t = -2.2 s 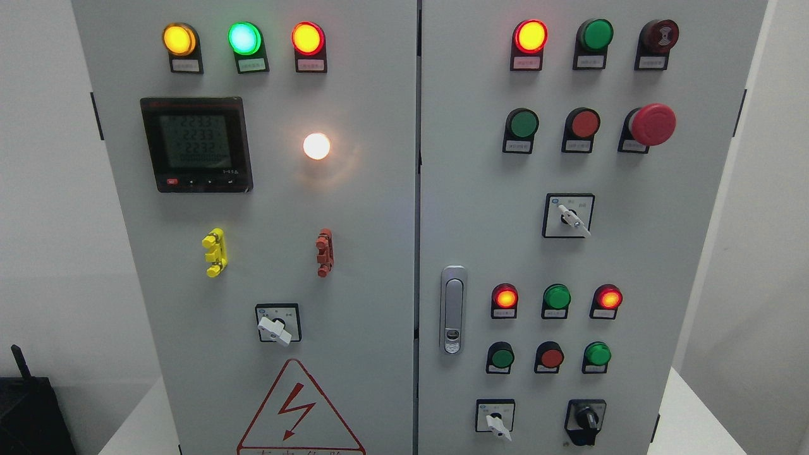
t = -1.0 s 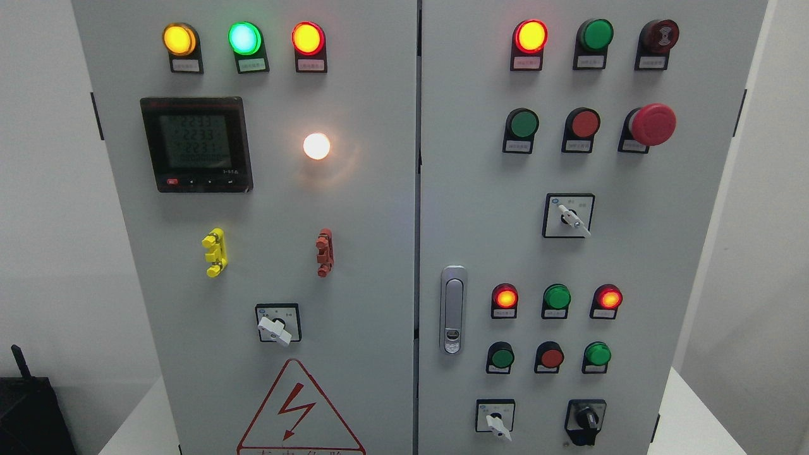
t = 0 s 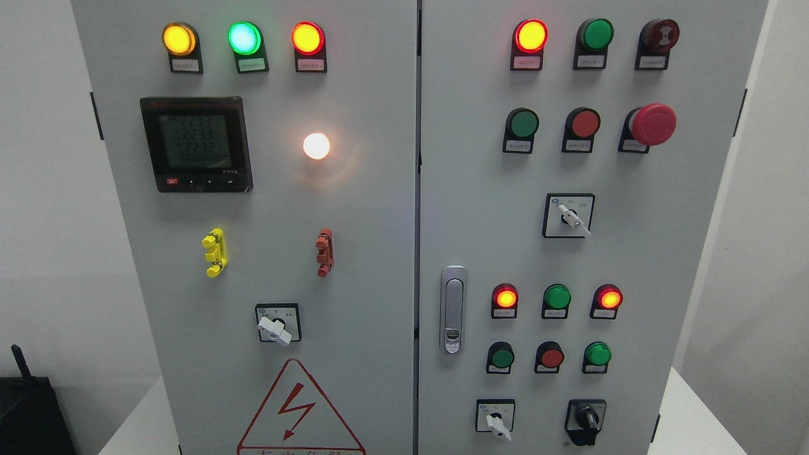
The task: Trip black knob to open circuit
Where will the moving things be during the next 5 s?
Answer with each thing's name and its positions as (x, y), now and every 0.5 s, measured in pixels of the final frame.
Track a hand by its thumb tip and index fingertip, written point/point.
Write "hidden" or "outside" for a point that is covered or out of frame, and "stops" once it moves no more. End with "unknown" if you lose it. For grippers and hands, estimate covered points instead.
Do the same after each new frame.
robot hand: outside outside outside outside outside outside (623, 453)/(621, 443) (607, 444)/(602, 425) (599, 438)/(590, 414) stops

